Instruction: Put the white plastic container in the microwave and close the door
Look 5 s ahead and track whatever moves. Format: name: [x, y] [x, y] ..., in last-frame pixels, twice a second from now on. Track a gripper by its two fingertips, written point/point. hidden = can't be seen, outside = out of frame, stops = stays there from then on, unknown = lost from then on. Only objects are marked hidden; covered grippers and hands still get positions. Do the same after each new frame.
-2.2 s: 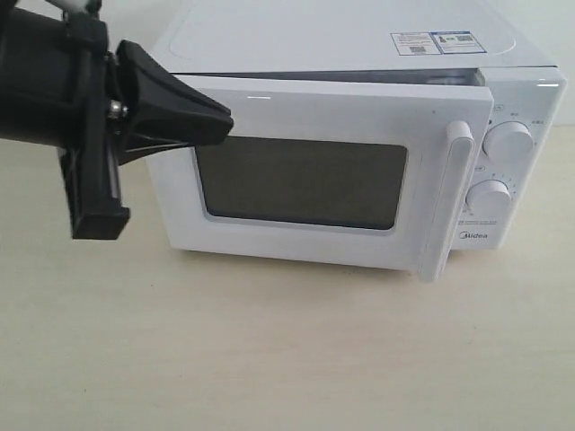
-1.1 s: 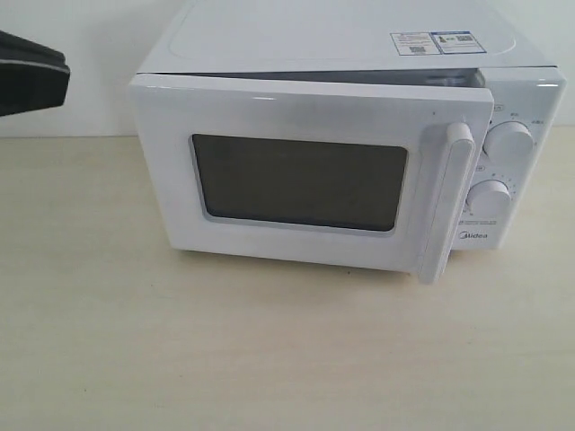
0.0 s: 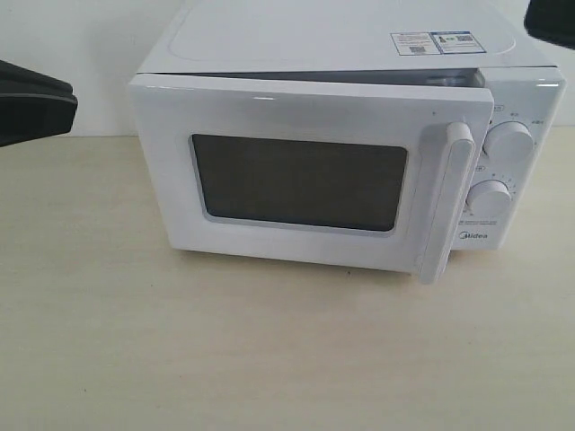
robot's left gripper: [79, 108]/[81, 113] [77, 95]/[79, 100] [77, 93]/[80, 98] [84, 120]/[86, 125] [86, 122]/[88, 127] [86, 118]/[88, 122] [86, 117]/[88, 121] stops
robot's right gripper: outside [530, 20]/[531, 21] [423, 24]/[423, 24] [374, 129]/[375, 129] [387, 142]/[388, 142] [410, 120]/[410, 120] [388, 102]/[388, 102] [385, 97]/[386, 97] [376, 105]/[376, 105] [381, 124]/[381, 124] [448, 109]/[448, 109]

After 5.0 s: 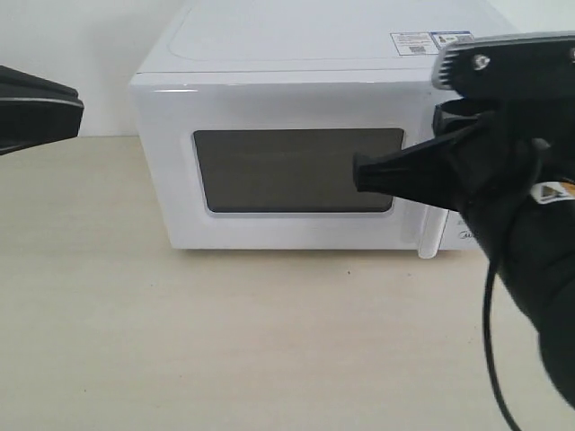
robot's left gripper: [86, 113]/[88, 117] [97, 99]/[100, 103] [22, 71]/[24, 77] outside outside outside outside outside outside stops
robot's right gripper: [448, 109]/[448, 109] [477, 94]/[477, 94] [477, 94]/[477, 94] [477, 94]/[477, 94] [477, 94]/[477, 94] [477, 94]/[477, 94] [477, 94]/[477, 94] [477, 94]/[477, 94] [477, 94]/[477, 94] [477, 94]/[477, 94] [529, 52]/[530, 52]

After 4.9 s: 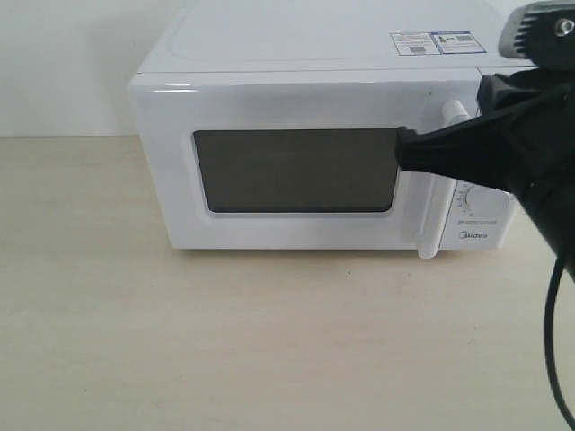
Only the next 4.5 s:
robot's right gripper: [497, 76]/[497, 76] outside outside outside outside outside outside outside stops

